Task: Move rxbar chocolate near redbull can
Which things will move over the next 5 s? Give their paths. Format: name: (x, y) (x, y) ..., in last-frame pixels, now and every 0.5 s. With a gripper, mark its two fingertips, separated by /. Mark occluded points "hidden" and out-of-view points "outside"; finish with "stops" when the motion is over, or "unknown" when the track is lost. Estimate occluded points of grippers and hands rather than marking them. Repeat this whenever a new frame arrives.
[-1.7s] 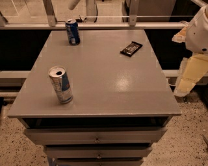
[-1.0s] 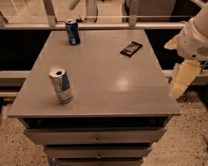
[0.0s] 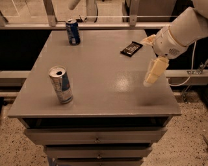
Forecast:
robot gripper: (141, 42)/(147, 85) (138, 39)/(141, 80) (139, 36)/(139, 76) (143, 30)/(138, 69) (150, 20)/(137, 57) (151, 23)/(134, 54) (148, 28)/(131, 54) (146, 33)/(128, 54) (144, 35)/(127, 53) (144, 37)/(127, 53) (143, 39)/(127, 54)

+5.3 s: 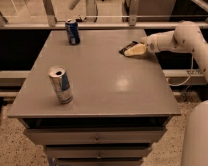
black rxbar chocolate bar: (130, 49) (128, 49) (124, 52) (118, 57) (109, 67) (100, 76) (91, 82) (85, 86) (84, 90) (84, 91) (84, 92)
robot gripper: (139, 40)/(126, 54) (131, 43)/(125, 51) (127, 45)/(121, 54) (120, 48)/(116, 60) (109, 56)/(108, 71) (98, 64)/(100, 81) (89, 69)/(92, 87) (81, 73)/(87, 91) (80, 76)/(85, 94) (80, 73)/(89, 97) (83, 61)/(97, 101)

